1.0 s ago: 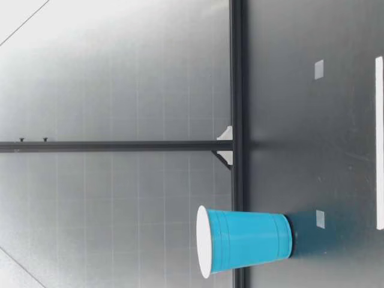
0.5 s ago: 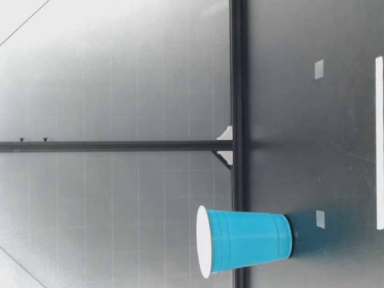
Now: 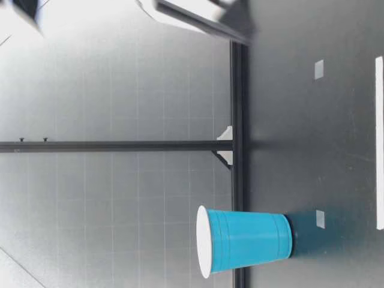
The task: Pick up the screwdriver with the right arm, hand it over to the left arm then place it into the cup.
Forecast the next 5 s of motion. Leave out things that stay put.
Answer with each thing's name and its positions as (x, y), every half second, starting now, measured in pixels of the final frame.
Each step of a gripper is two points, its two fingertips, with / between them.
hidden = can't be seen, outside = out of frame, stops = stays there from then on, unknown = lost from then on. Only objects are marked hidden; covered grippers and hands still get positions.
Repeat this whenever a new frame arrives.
yellow-handled screwdriver: hidden hidden hidden hidden hidden (183, 183) (153, 202) (134, 216) (135, 219) (137, 221) (154, 230)
right gripper: (252, 41)/(254, 24) (383, 53)/(383, 30) outside outside outside (188, 188)/(192, 182) (160, 209)/(164, 203) (134, 220)/(140, 213) (121, 216)/(129, 207) (108, 211)/(119, 202) (70, 160)/(70, 146)
left gripper: outside outside outside outside outside (67, 274)/(80, 255) (74, 244)/(86, 228) (81, 223)/(91, 213) (86, 223)/(92, 216) (90, 223)/(93, 219) (115, 229)/(117, 226)

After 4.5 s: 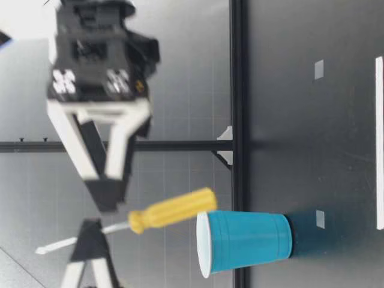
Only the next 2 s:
yellow-handled screwdriver: (137, 221) (154, 230) (172, 238) (200, 248) (235, 259)
right gripper: (108, 211)/(119, 202) (70, 160)/(70, 146) (32, 109)/(21, 90) (17, 89)/(1, 69) (18, 89)/(1, 71)
left gripper: (90, 223)/(93, 219) (115, 229)/(117, 226) (140, 235)/(141, 233) (134, 236)/(136, 234) (108, 233)/(112, 230)

